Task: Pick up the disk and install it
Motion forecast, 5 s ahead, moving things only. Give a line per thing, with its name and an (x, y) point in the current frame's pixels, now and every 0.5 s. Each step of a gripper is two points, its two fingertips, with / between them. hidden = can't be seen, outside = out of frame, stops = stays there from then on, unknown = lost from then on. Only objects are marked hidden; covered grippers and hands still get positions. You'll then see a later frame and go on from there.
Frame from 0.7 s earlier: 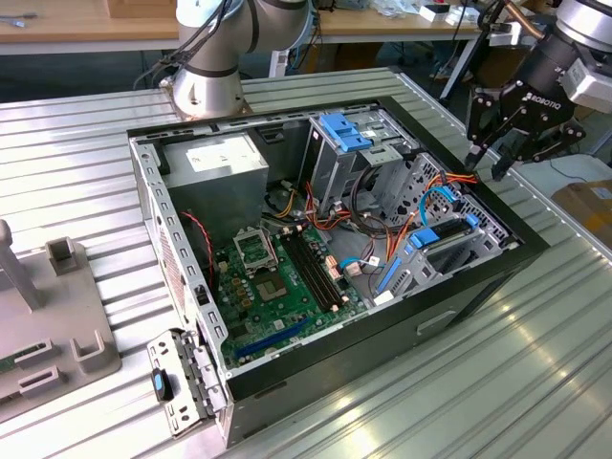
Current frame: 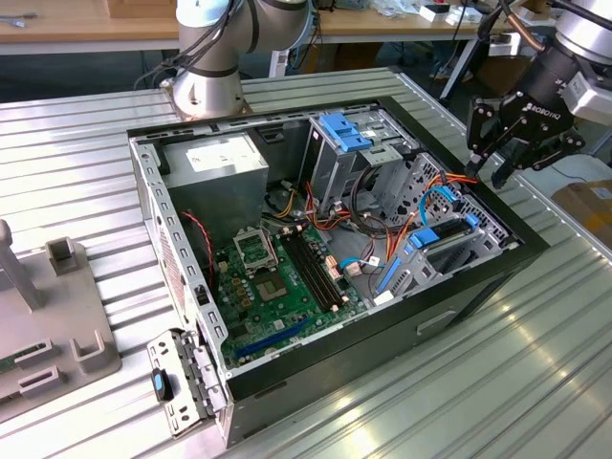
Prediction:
gripper: (473, 173)/(497, 181) (473, 174)/(497, 181) (472, 172)/(496, 180) (475, 176)/(499, 183) (474, 178)/(497, 185) (478, 181)/(492, 184) stops

